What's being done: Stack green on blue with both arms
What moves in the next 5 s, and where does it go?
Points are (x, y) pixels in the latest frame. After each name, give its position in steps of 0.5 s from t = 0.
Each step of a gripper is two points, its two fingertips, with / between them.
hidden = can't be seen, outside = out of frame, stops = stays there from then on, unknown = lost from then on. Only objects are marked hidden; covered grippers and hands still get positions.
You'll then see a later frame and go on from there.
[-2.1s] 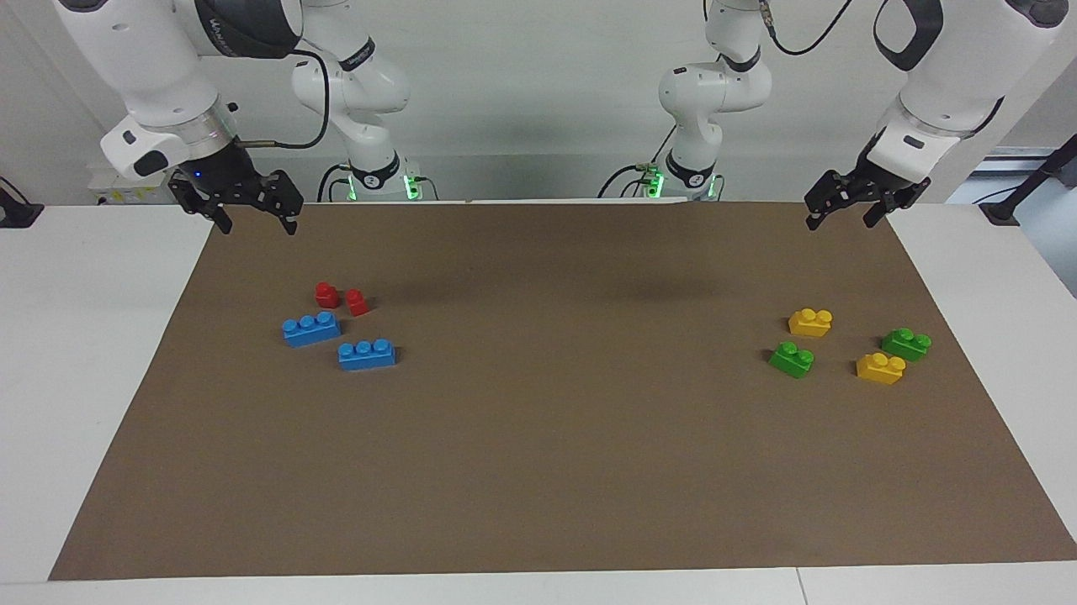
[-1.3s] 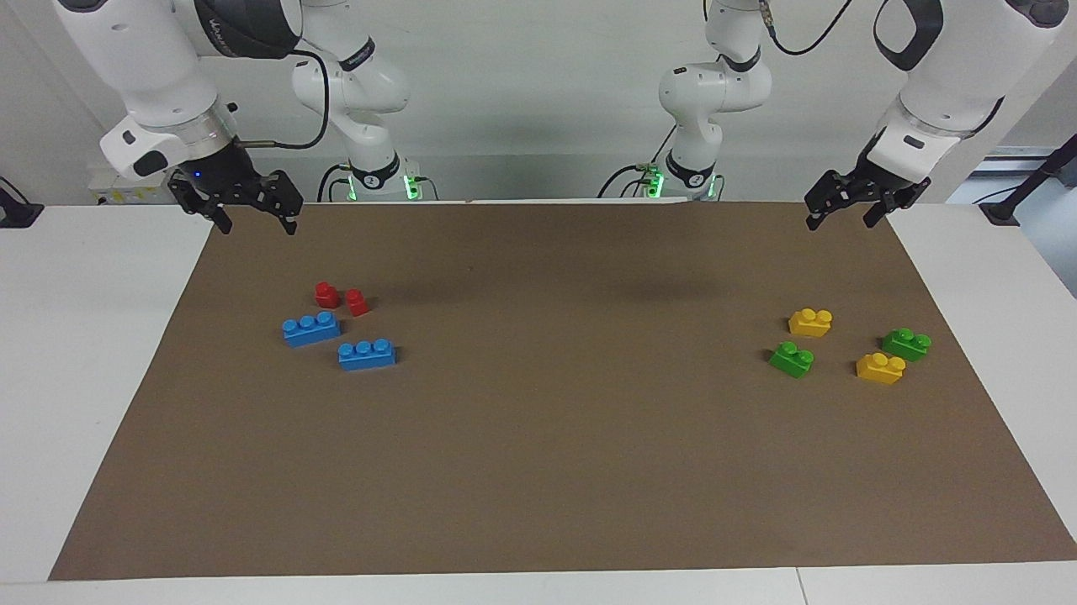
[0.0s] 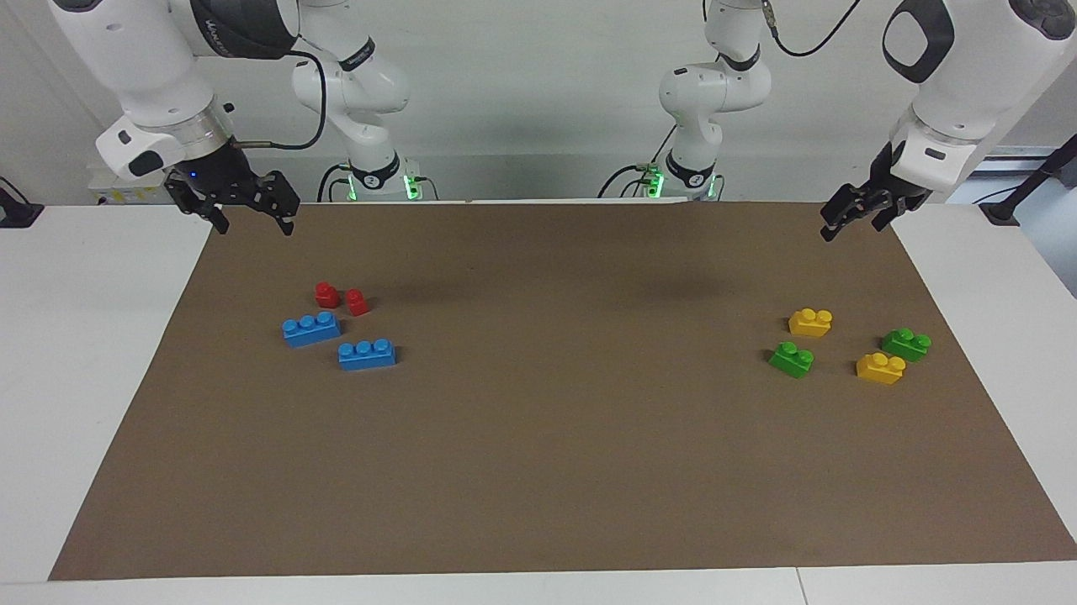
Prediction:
robot's left gripper: (830, 236)/(878, 226) (829, 258)/(863, 236) (824, 304)/(846, 274) (827, 346)/(841, 313) (827, 372)/(834, 337) (814, 386)/(822, 351) (806, 389)/(815, 354) (797, 388)/(807, 353) (795, 388)/(805, 354) (797, 390)/(807, 356) (798, 383)/(803, 367)
robot's right gripper: (227, 229)/(287, 230) (231, 254)/(278, 272) (279, 279)/(300, 315) (306, 294)/(315, 334) (316, 312)/(319, 353) (327, 319)/(327, 361) (332, 324)/(331, 365) (334, 335)/(336, 374) (340, 341)/(342, 380) (347, 340)/(348, 378) (354, 344)/(355, 375)

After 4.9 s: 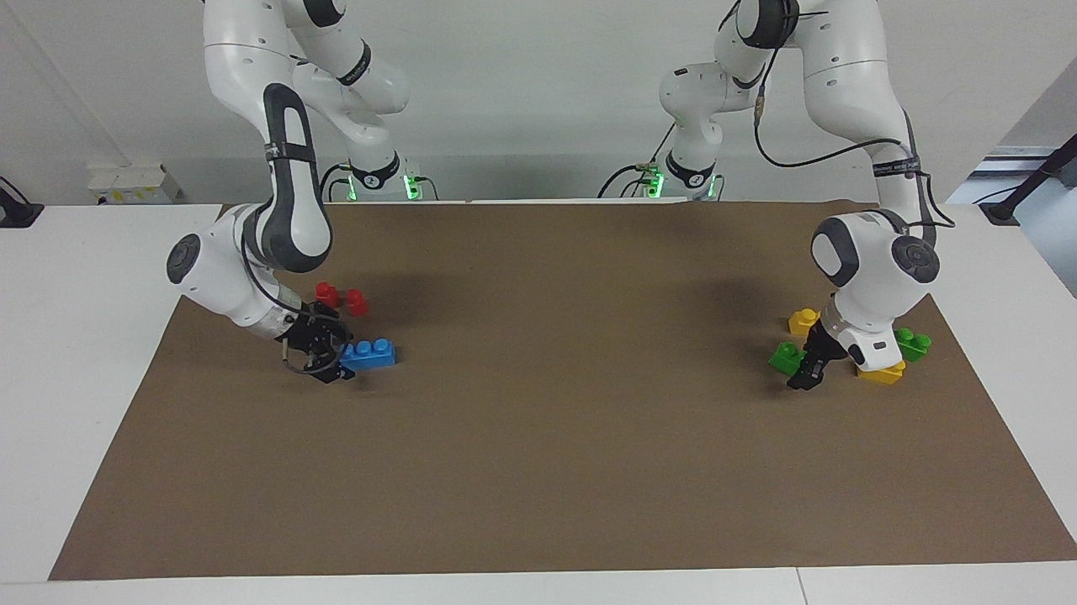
long blue brick: (367, 355) (370, 354) (385, 349) (431, 330) (507, 309) (543, 307) (563, 305) (574, 307) (578, 310) stops
green brick: (789, 360) (788, 362) (799, 350) (804, 330) (784, 315) (744, 305) (678, 293) (629, 285) (608, 287) (593, 291) (591, 292)
robot's left gripper: (797, 386)/(804, 363) (799, 381)/(803, 369) (805, 379)/(809, 366) (817, 349)/(821, 336) (800, 330)/(798, 315) (734, 318)/(730, 302) (682, 306)/(679, 291) (640, 302)/(637, 288) (624, 304)/(619, 293) (608, 306)/(604, 295) (609, 307)/(605, 295)
robot's right gripper: (352, 342)/(353, 376) (358, 354)/(358, 368) (361, 352)/(361, 366) (414, 330)/(416, 345) (499, 305)/(502, 319) (548, 299)/(550, 312) (553, 298)/(555, 311) (561, 304)/(562, 317) (563, 308)/(564, 320) (573, 306)/(574, 318) (573, 306)/(574, 318)

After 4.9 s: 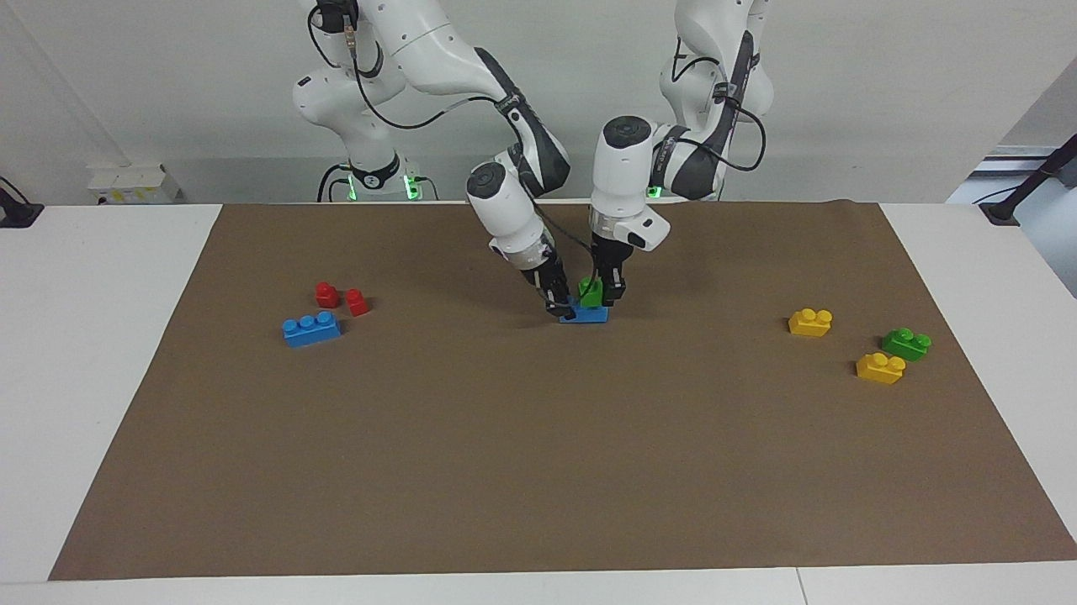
robot's left gripper: (608, 307)/(604, 296) (609, 307)/(605, 295) (604, 305)/(601, 294) (604, 307)/(601, 296) (604, 311)/(601, 300) (616, 320)/(608, 290) (661, 336)/(651, 303) (707, 346)/(697, 312) (735, 337)/(739, 300) (759, 322)/(788, 292) (787, 307)/(832, 290)
robot's right gripper: (573, 306)/(574, 318) (573, 306)/(574, 318) (573, 306)/(574, 318) (573, 306)/(574, 318) (573, 306)/(574, 318) (570, 306)/(571, 321) (552, 308)/(553, 335) (506, 314)/(512, 346) (471, 301)/(480, 333) (441, 298)/(451, 331) (353, 282)/(382, 308)

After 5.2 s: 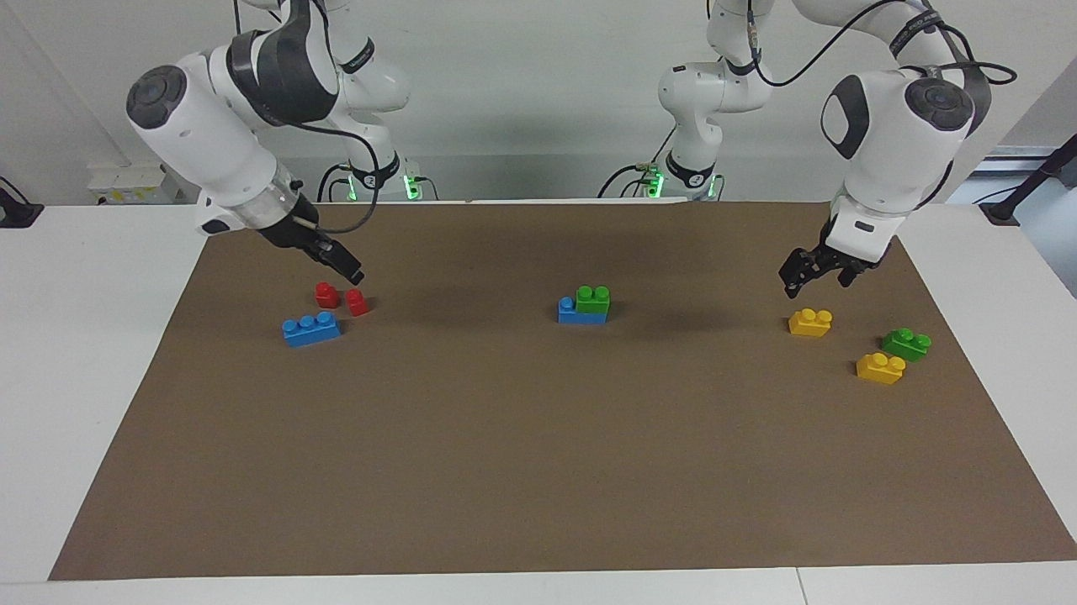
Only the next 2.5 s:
robot's left gripper: (793, 295)/(842, 284) (802, 261)/(856, 254) (807, 245)/(862, 239) (801, 245)/(855, 240) stops
robot's right gripper: (325, 260)/(360, 282) (283, 227)/(328, 242) (253, 230)/(310, 229) (247, 232)/(306, 231) (239, 231)/(298, 230) (237, 233)/(297, 231)

